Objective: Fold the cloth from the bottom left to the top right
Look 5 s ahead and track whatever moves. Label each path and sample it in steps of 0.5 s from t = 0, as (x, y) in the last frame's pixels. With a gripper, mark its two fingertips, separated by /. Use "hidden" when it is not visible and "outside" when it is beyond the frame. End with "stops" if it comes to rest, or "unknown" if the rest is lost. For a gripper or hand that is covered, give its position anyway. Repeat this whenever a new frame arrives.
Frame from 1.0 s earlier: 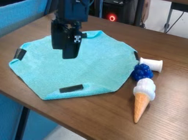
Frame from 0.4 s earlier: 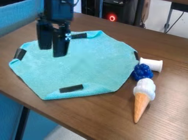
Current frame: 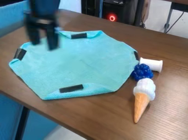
turquoise cloth: (75, 64) (75, 64) (75, 64) (75, 64) (75, 64) (76, 64) (78, 63) (86, 63) (93, 63) (99, 61) (104, 59)
black robot gripper: (36, 44)/(53, 49) (6, 33)/(15, 35) (0, 41)/(12, 41) (3, 51)/(19, 49) (8, 58)/(26, 56) (20, 60)/(27, 58) (33, 53)/(36, 51) (62, 34)/(66, 32) (88, 37)/(94, 35) (108, 44)/(115, 41) (127, 52)/(136, 48)

